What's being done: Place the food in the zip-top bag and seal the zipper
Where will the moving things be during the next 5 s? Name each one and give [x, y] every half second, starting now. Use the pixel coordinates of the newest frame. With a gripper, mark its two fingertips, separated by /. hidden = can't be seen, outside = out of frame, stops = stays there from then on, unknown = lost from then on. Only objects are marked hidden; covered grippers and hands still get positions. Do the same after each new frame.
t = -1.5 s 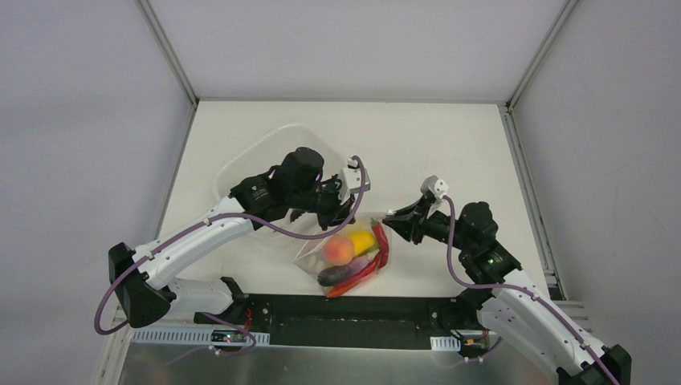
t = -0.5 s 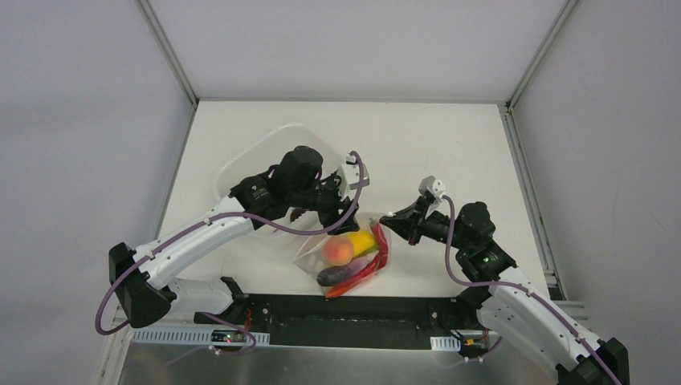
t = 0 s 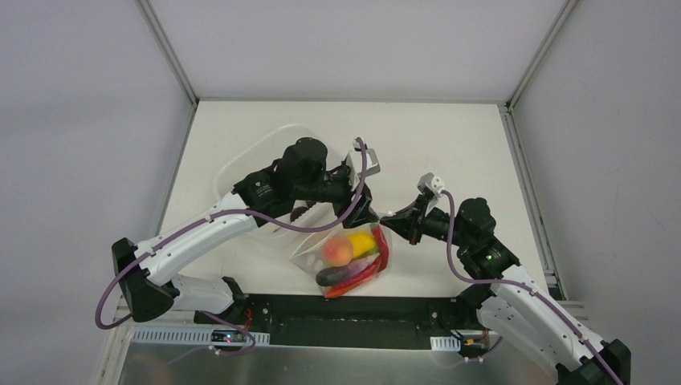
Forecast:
robot's left gripper: [373, 193]/[380, 217] [391, 211]/[395, 226] [394, 217]/[394, 219] [389, 216]/[390, 218] [380, 218]/[380, 220] [382, 219]/[383, 221] [381, 218]/[382, 220] [364, 216]/[365, 218] [363, 217]/[364, 219] [369, 221]/[369, 223] [370, 222]/[371, 224]
robot's right gripper: [380, 219]/[380, 219] [381, 222]/[381, 222] [381, 223]/[381, 223] [382, 221]/[382, 221] [380, 223]/[381, 222] [378, 223]/[378, 222] [383, 221]/[383, 221] [386, 216]/[386, 216] [379, 220]/[387, 204] [378, 227]/[385, 209] [379, 222]/[379, 220]

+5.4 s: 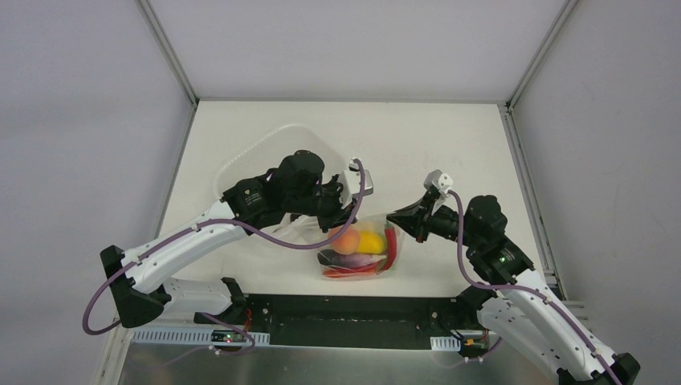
clear zip-top bag of toy food: [354, 246] [362, 242] [363, 241] [363, 242] [364, 242] [368, 242] [369, 241] [381, 217] [393, 193] [389, 208] [383, 231]
robot's left gripper: [357, 217]/[358, 219] [331, 215]/[332, 217] [335, 216]/[335, 217] [339, 216]/[340, 218] [341, 218]/[341, 220] [342, 216]/[343, 218] [329, 215]/[330, 217] [322, 192]/[340, 220] [303, 185]/[328, 210] [292, 176]/[322, 195] [291, 176]/[321, 195]
robot's right gripper: [388, 214]/[388, 214] [392, 208]/[392, 208] [388, 210]/[399, 197] [376, 220]/[384, 198] [364, 220]/[370, 203] [357, 216]/[357, 216] [367, 214]/[367, 214] [381, 192]/[381, 192] [389, 169]/[389, 169] [370, 237]/[370, 237] [360, 230]/[368, 217]

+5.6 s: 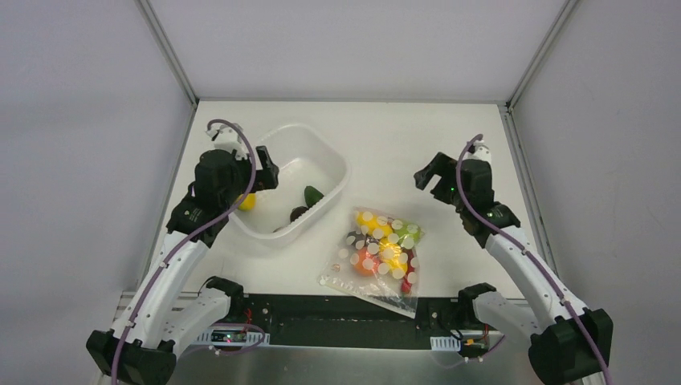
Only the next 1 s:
robot's left gripper: [245, 169]/[277, 167] [216, 189]/[248, 174] [209, 188]/[241, 172]
robot's right gripper: [417, 174]/[441, 185] [435, 161]/[459, 173] [433, 162]/[458, 173]

